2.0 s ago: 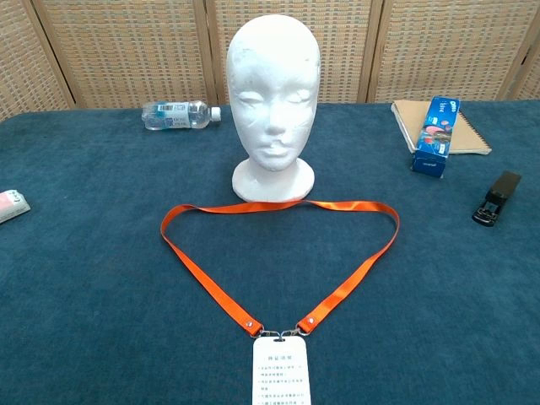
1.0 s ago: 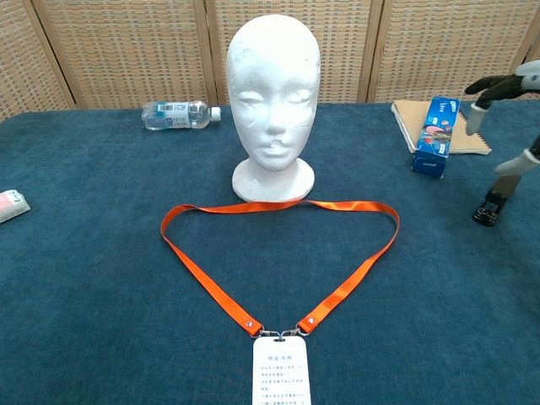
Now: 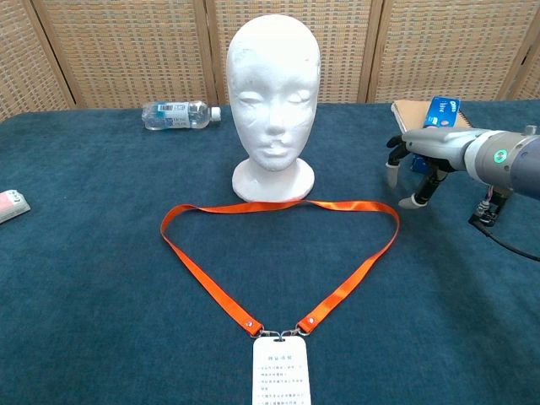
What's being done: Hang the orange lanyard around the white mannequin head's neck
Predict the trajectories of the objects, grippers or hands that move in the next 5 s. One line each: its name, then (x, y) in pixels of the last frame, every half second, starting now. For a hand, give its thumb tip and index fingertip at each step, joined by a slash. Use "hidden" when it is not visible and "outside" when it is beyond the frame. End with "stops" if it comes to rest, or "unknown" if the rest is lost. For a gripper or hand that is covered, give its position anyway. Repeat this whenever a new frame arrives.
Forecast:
left robot hand: outside outside outside outside outside outside (0, 152)/(21, 115) (77, 172)/(94, 143) (164, 197)/(177, 178) (188, 210)/(197, 197) (189, 215)/(196, 204)
right robot hand: (400, 203)/(392, 186) (397, 215)/(391, 200) (388, 208)/(387, 198) (377, 206)/(376, 197) (376, 208)/(376, 198) (374, 206)/(376, 199) (376, 198)/(379, 193) (377, 190)/(379, 185) stops

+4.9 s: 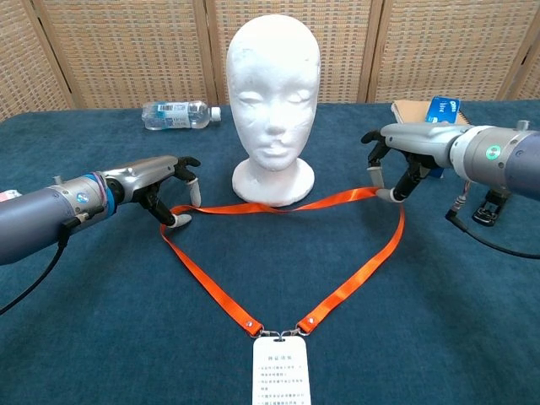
orange lanyard with white badge: (283, 297) (282, 295) (276, 283) (275, 187) (286, 138) (293, 131) (300, 166) (303, 193) stops
left robot hand: (190, 218)/(197, 205) (185, 203)/(190, 197) (158, 166)/(165, 165) (144, 69)/(153, 68) (164, 22)/(171, 19) (187, 27)/(193, 24) (196, 29)/(195, 13) (169, 28)/(164, 0) (119, 42)/(118, 0) outside outside
right robot hand: (376, 192)/(379, 187) (379, 188)/(381, 183) (376, 162)/(377, 157) (382, 36)/(379, 30) (386, 1)/(382, 0) (385, 0)/(381, 0) (384, 3)/(382, 0) (406, 13)/(402, 0) (452, 45)/(433, 11) (449, 119)/(412, 78) (378, 209)/(340, 178)

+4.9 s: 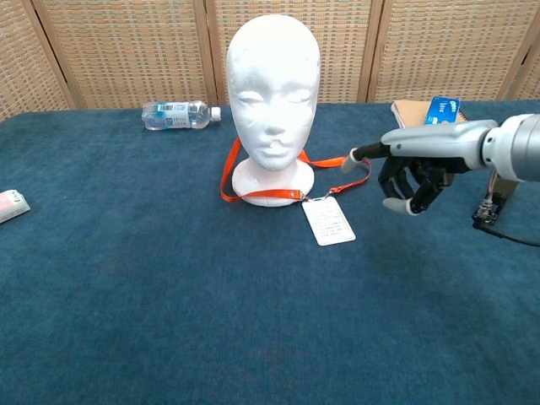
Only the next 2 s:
orange lanyard with white badge: (302, 193) (302, 193) (303, 196) (310, 232) (315, 250)
right robot hand: (384, 202)/(344, 170) (357, 234)/(322, 209) (367, 248)/(336, 232) (385, 299)/(349, 290) (398, 305)/(352, 294)

